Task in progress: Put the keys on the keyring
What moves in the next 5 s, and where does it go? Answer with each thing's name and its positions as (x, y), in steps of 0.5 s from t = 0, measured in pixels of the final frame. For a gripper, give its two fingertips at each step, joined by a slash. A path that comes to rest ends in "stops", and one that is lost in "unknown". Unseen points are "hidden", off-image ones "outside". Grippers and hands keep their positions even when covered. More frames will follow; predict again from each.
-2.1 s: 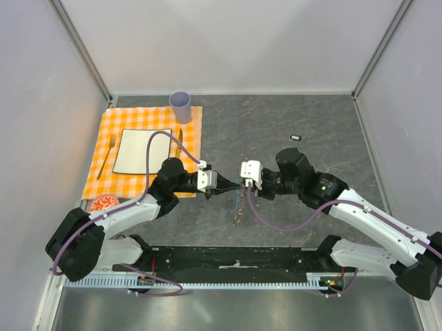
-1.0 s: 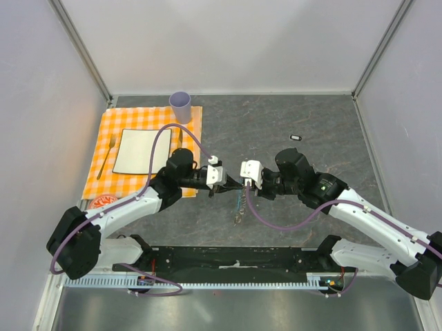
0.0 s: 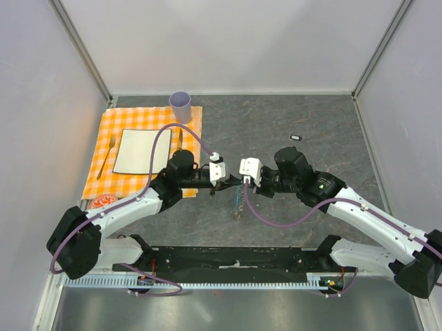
large keyring holder with blue handle: (240, 197) (240, 194) (239, 189) (237, 188) (234, 185) (233, 187) (231, 185) (231, 186) stops
robot's left gripper: (242, 182)/(242, 182) (239, 178)/(239, 178) (238, 175)/(238, 175) (238, 174)/(238, 174) (235, 173)/(235, 173) stops
robot's right gripper: (246, 185)/(246, 185) (245, 181)/(245, 181) (243, 181)/(243, 181) (239, 183)/(239, 183) (249, 173)/(253, 167) (243, 175)/(244, 170) (238, 174)/(239, 169) (236, 175)/(237, 172) (236, 176)/(236, 172) (235, 178)/(236, 173) (232, 178)/(232, 178)

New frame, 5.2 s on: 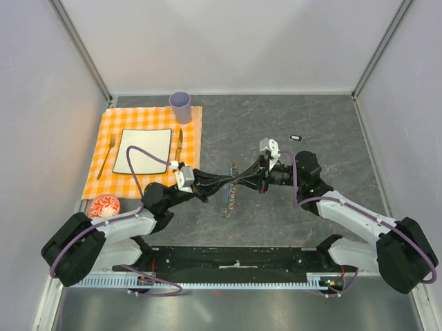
large keyring holder with blue handle: (231, 190) (232, 184) (240, 180) (249, 185) (245, 194) (246, 196) (245, 198) (239, 196) (237, 193) (239, 190) (239, 189)
key with yellow tag: (234, 183) hidden hidden hidden hidden hidden hidden (241, 190) stops
robot's left gripper: (232, 177)/(232, 177) (225, 173)/(228, 180) (216, 168)/(224, 182) (218, 174)/(225, 188) (237, 179)/(239, 193) (244, 183)/(245, 188) (245, 186)/(245, 188) (244, 185)/(244, 185) (238, 183)/(238, 183) (238, 179)/(238, 179) (238, 179)/(238, 179)
robot's right gripper: (232, 179)/(232, 179) (239, 163)/(239, 163) (254, 165)/(254, 165) (253, 169)/(253, 169) (246, 182)/(246, 182) (245, 185)/(245, 185) (246, 186)/(246, 186) (246, 184)/(246, 184) (252, 179)/(253, 176) (245, 180)/(247, 176) (244, 180)/(245, 176)

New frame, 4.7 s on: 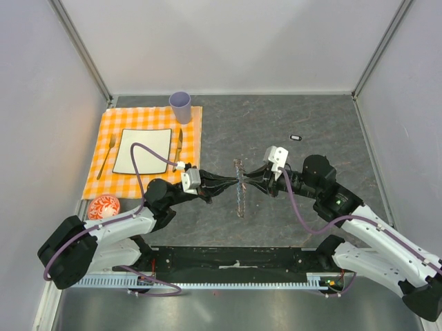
large keyring holder with blue handle: (240, 188) (239, 189) (236, 190) (230, 189) (236, 193) (233, 193) (233, 193) (234, 194) (244, 176) (237, 186) (241, 188)
key with yellow tag: (244, 187) (244, 188) (242, 187) (241, 190) (243, 191) (240, 192) (240, 188) (239, 188) (246, 166) hidden (243, 177)
robot's left gripper: (238, 179)/(238, 179) (238, 180)/(238, 180) (237, 181)/(237, 181) (239, 184)/(239, 184) (239, 183)/(239, 183) (238, 183)/(238, 183) (238, 183)/(238, 183) (238, 183)/(238, 183) (227, 172)/(233, 187) (227, 174)/(232, 186) (242, 177)/(247, 186)
robot's right gripper: (245, 179)/(246, 175) (243, 180)/(244, 177) (242, 180)/(242, 180) (237, 184)/(237, 184) (242, 187)/(243, 182) (243, 185)/(243, 180) (241, 186)/(241, 182) (240, 183)/(240, 183) (246, 161)/(246, 161) (245, 162)/(245, 162) (244, 165)/(244, 165)

